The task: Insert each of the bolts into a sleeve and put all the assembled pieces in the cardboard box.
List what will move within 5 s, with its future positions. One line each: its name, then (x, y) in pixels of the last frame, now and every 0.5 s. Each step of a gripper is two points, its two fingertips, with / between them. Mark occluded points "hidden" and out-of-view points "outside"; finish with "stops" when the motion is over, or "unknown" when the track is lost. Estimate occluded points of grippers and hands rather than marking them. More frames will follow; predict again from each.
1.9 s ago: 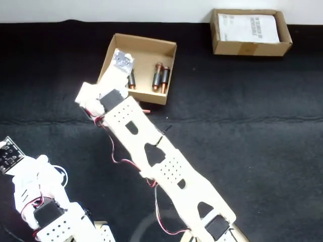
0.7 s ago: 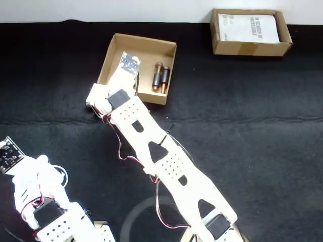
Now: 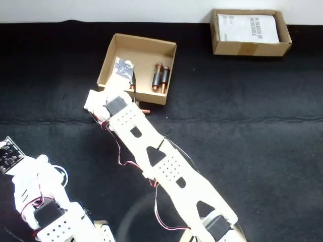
black cylindrical sleeve: hidden hidden hidden hidden hidden (209, 163) (210, 166) (213, 160) (215, 155) stops
left gripper: (46, 165)/(49, 164) (47, 165)/(50, 164) (47, 165)/(50, 164) (51, 165)/(54, 164) (58, 166)/(62, 165) (68, 159)/(72, 158) (84, 124)/(89, 123) (100, 113)/(108, 113) (112, 110)/(127, 111) (118, 106)/(139, 107) (117, 109)/(139, 110)
right gripper: (99, 109)/(106, 110) (106, 94)/(113, 94) (113, 78)/(121, 77) (133, 85)/(141, 83) (173, 126)/(181, 124) (205, 160)/(214, 158) (205, 164)/(214, 162) (208, 159)/(216, 156) (210, 154)/(218, 151) stops

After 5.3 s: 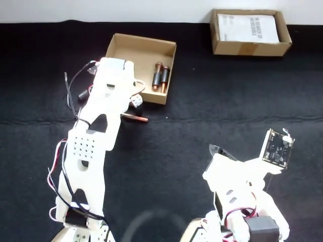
black cylindrical sleeve: (214, 151) (214, 151) (214, 151) (214, 152) (214, 152) (210, 143) (206, 125) (186, 114) (177, 111) stops
copper flange bolt: (131, 116) (123, 125) (119, 126) (119, 126) (119, 126) (108, 98) (101, 73) (88, 85) (104, 89) (141, 82) (154, 86)
left gripper: (115, 112)/(136, 113) (113, 116)/(124, 117) (114, 120)/(120, 120) (113, 120)/(120, 120) (113, 120)/(120, 120) (103, 94)/(110, 92) (96, 67)/(103, 66) (83, 79)/(91, 77) (99, 82)/(109, 82) (138, 74)/(152, 73) (151, 79)/(165, 79)
right gripper: (210, 150)/(219, 147) (210, 150)/(219, 147) (209, 150)/(218, 148) (209, 151)/(218, 148) (209, 151)/(218, 149) (205, 140)/(214, 138) (199, 119)/(209, 118) (179, 109)/(191, 106) (170, 107)/(183, 103) stops

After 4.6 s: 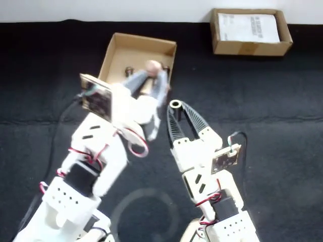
black cylindrical sleeve: (176, 110) (176, 111) (176, 112) (176, 112) (176, 112) (176, 112) (176, 112) (172, 119) (156, 148) (141, 148) (141, 148)
copper flange bolt: (149, 81) (155, 88) (161, 95) (157, 82) (160, 85) (164, 89) (167, 93) (166, 94) (160, 87) (132, 94) (78, 101)
left gripper: (146, 72)/(161, 71) (152, 80)/(166, 81) (158, 89)/(170, 91) (154, 74)/(167, 76) (157, 78)/(170, 80) (160, 83)/(173, 85) (164, 87)/(177, 90) (162, 88)/(175, 90) (156, 82)/(167, 84) (126, 90)/(137, 90) (71, 98)/(81, 95)
right gripper: (169, 107)/(182, 102) (169, 108)/(181, 103) (169, 108)/(181, 104) (169, 108)/(181, 104) (169, 108)/(181, 104) (169, 109)/(181, 104) (169, 109)/(180, 104) (169, 109)/(179, 105) (169, 109)/(176, 107) (170, 117)/(174, 115) (168, 140)/(173, 138)

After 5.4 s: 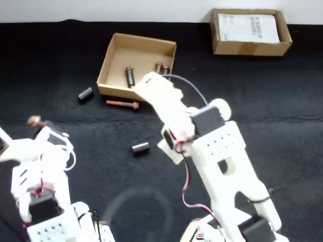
black cylindrical sleeve: (141, 148) (141, 148) (141, 148) (141, 148) hidden hidden hidden (208, 72) (206, 87) (202, 113) (201, 120)
copper flange bolt: (48, 128) (32, 137) (16, 146) (0, 156) (1, 154) (1, 153) (23, 149) (53, 136) (72, 133) (83, 139) (107, 127)
left gripper: (41, 129)/(47, 123) outside outside outside outside outside (28, 148)/(34, 142) (48, 136)/(56, 133) (67, 131)/(78, 130) (77, 136)/(90, 135) (100, 121)/(114, 121)
right gripper: (161, 144)/(168, 141) (153, 148)/(159, 141) (145, 151)/(149, 142) (137, 155)/(140, 143) (133, 141)/(136, 131) (129, 128)/(133, 120) (116, 89)/(122, 80) (162, 71)/(177, 65) (195, 86)/(213, 82) (193, 109)/(208, 108) (192, 116)/(206, 115)

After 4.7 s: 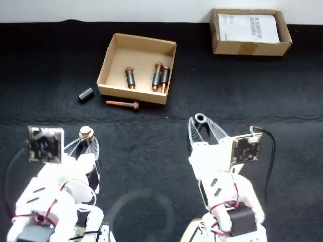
black cylindrical sleeve: (200, 123) (201, 119) (201, 114) (201, 112) (201, 112) (201, 112) (200, 113) (200, 113) (199, 114) hidden hidden
copper flange bolt: (87, 142) (120, 117) (152, 92) (181, 72) (189, 80) (198, 88) (199, 90) (197, 90) (195, 90) (197, 94) (199, 100)
left gripper: (81, 138)/(94, 137) (113, 110)/(127, 111) (145, 82)/(159, 84) (174, 60)/(188, 63) (184, 68)/(196, 71) (193, 78)/(206, 81) (194, 80)/(207, 83) (192, 80)/(204, 84) (190, 81)/(202, 84) (193, 85)/(204, 89) (196, 90)/(207, 96)
right gripper: (192, 118)/(206, 118) (192, 114)/(206, 113) (193, 109)/(207, 108) (193, 106)/(207, 105) (193, 106)/(207, 105) (192, 108)/(206, 107) (192, 108)/(205, 108) stops

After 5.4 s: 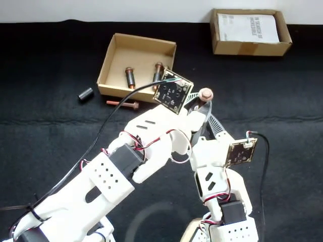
black cylindrical sleeve: hidden hidden (197, 118) (196, 119) (194, 121) (192, 125) (193, 127) (195, 114) (189, 81) (182, 58) hidden
copper flange bolt: (201, 104) (204, 109) (207, 115) (202, 112) (195, 113) (193, 123) (193, 125) (195, 112) (189, 80) (174, 51) (161, 40)
left gripper: (199, 94)/(210, 101) (197, 101)/(211, 111) (192, 109)/(211, 122) (185, 105)/(207, 116) (170, 97)/(196, 105) (128, 96)/(151, 100) (75, 107)/(86, 106) (68, 132)/(74, 132) (73, 143)/(79, 142) stops
right gripper: (191, 110)/(204, 109) (190, 113)/(203, 112) (190, 115)/(203, 114) (188, 116)/(201, 114) (186, 117)/(199, 115) (184, 120)/(199, 118) (184, 121)/(199, 119) (185, 108)/(202, 105) (179, 77)/(195, 74) (165, 49)/(179, 46) (153, 39)/(166, 35)

